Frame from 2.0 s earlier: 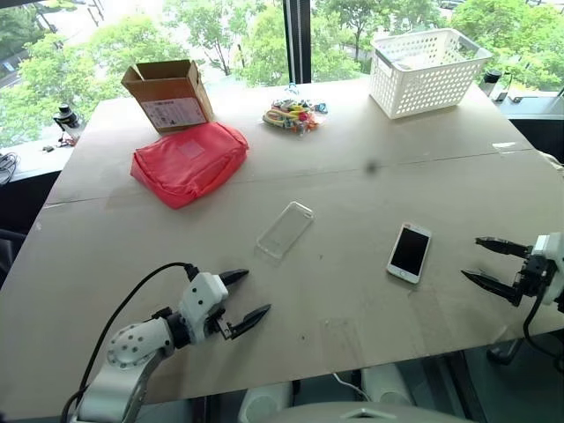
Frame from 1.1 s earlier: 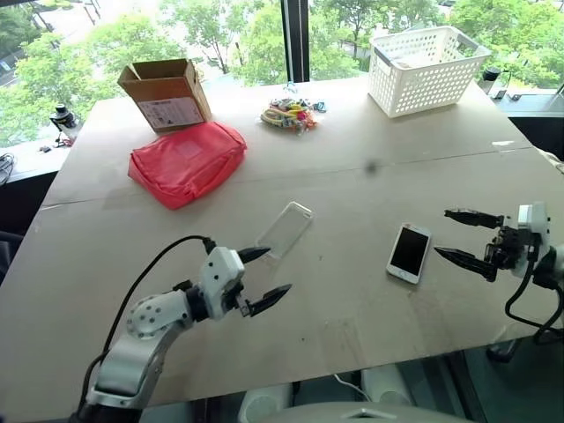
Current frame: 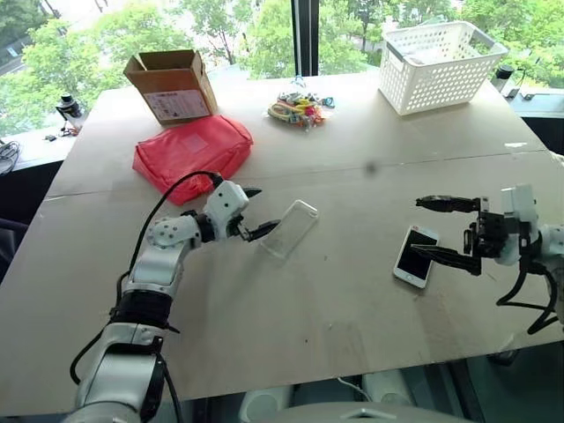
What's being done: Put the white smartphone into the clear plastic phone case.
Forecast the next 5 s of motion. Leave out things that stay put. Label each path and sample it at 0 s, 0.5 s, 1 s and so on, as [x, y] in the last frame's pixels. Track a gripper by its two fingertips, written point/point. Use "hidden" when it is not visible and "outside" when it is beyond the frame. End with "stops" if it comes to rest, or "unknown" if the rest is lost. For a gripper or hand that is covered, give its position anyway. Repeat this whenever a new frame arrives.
clear plastic phone case: [289, 229] [290, 230] [300, 223] [318, 178] [315, 193] [312, 204] [316, 204] [322, 202] [331, 201] [347, 201] [346, 199]
white smartphone: [415, 256] [415, 255] [416, 256] [415, 256] [417, 256] [416, 256] [421, 259] [424, 258] [430, 260] [430, 261] [424, 257]
left gripper: [262, 190]/[281, 220] [281, 213]/[290, 233] [290, 213]/[292, 217] [306, 176]/[308, 180] [306, 173]/[309, 177] [316, 164]/[318, 168] [280, 177]/[275, 213] [312, 181]/[305, 218] [316, 178]/[315, 215] [341, 183]/[343, 221] [346, 196]/[348, 217]
right gripper: [415, 203]/[410, 246] [418, 205]/[410, 248] [417, 197]/[409, 241] [415, 194]/[406, 238] [416, 193]/[407, 237] [417, 193]/[408, 236] [415, 189]/[405, 234] [418, 194]/[405, 238] [426, 198]/[410, 236] stops

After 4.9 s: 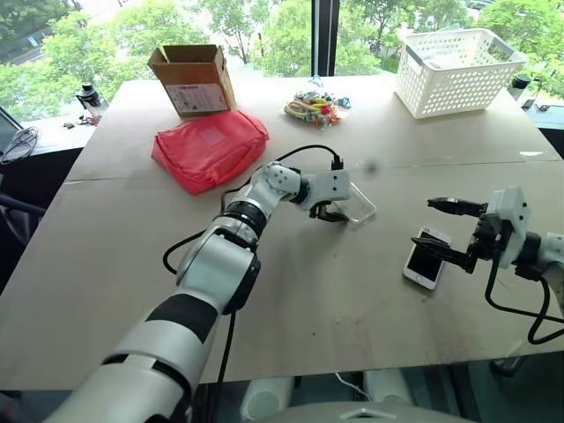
clear plastic phone case: [351, 199] [328, 197] [355, 228] [354, 231] [354, 231] [355, 231] [355, 232] [354, 231] [351, 234] stops
white smartphone: [426, 258] [415, 253] [419, 256] [419, 256] [419, 256] [423, 256] [429, 249] [439, 234] [435, 208] [396, 221] [387, 223]
left gripper: [348, 194]/[350, 219] [337, 204]/[338, 208] [366, 236]/[368, 241] [370, 219]/[387, 247] [352, 199]/[367, 233] [345, 201]/[356, 241] [343, 211]/[349, 251] [340, 207]/[346, 239] [334, 204]/[337, 218] [338, 199]/[340, 204] [346, 213]/[347, 217]
right gripper: [426, 203]/[411, 239] [426, 200]/[409, 235] [421, 205]/[407, 242] [432, 207]/[411, 237] [426, 231]/[398, 247] [433, 250]/[401, 256] [445, 252]/[412, 257] [455, 236]/[423, 243] [454, 209]/[424, 222] [406, 209]/[401, 237] [394, 207]/[396, 238]

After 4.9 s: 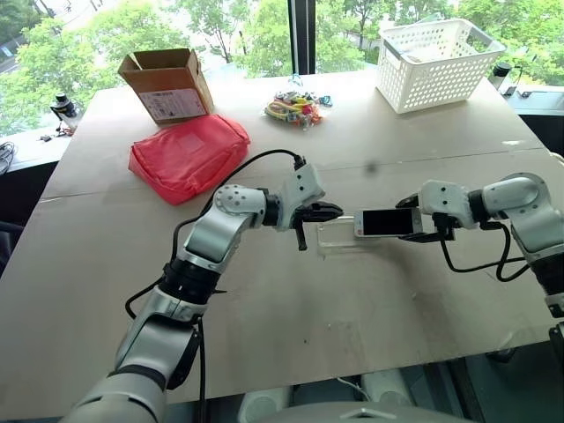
white smartphone: [388, 222] [382, 226] [384, 227] [386, 228] [378, 228] [360, 228] [353, 228] [350, 228] [343, 230] stops
left gripper: [343, 210]/[344, 213] [360, 226]/[360, 231] [363, 229]/[363, 233] [364, 230]/[364, 234] [361, 230]/[362, 234] [354, 226]/[355, 230] [333, 203]/[334, 206] [309, 216]/[310, 219] [308, 225]/[308, 227] [307, 226]/[308, 230] [327, 230]/[328, 234]
right gripper: [395, 206]/[397, 238] [389, 209]/[392, 241] [387, 204]/[393, 240] [397, 205]/[403, 233] [405, 214]/[407, 224] [391, 219]/[391, 223] [382, 219]/[383, 222] [379, 218]/[379, 221] [372, 222]/[373, 225] [370, 226]/[371, 229] [372, 208]/[372, 212]

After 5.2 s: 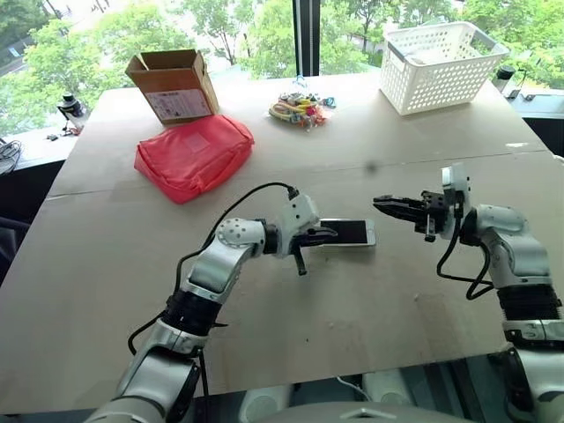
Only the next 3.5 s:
left gripper: [337, 232]/[337, 235] [338, 233]/[339, 236] [334, 241]/[335, 245] [335, 242]/[336, 246] [332, 241]/[333, 244] [318, 232]/[319, 235] [304, 223]/[305, 226] [285, 230]/[286, 234]
right gripper: [374, 199]/[373, 204] [366, 226]/[365, 231] [357, 239]/[356, 243] [363, 220]/[363, 224] [367, 224]/[368, 228] [376, 223]/[377, 227] [386, 223]/[386, 227] [404, 222]/[404, 226]

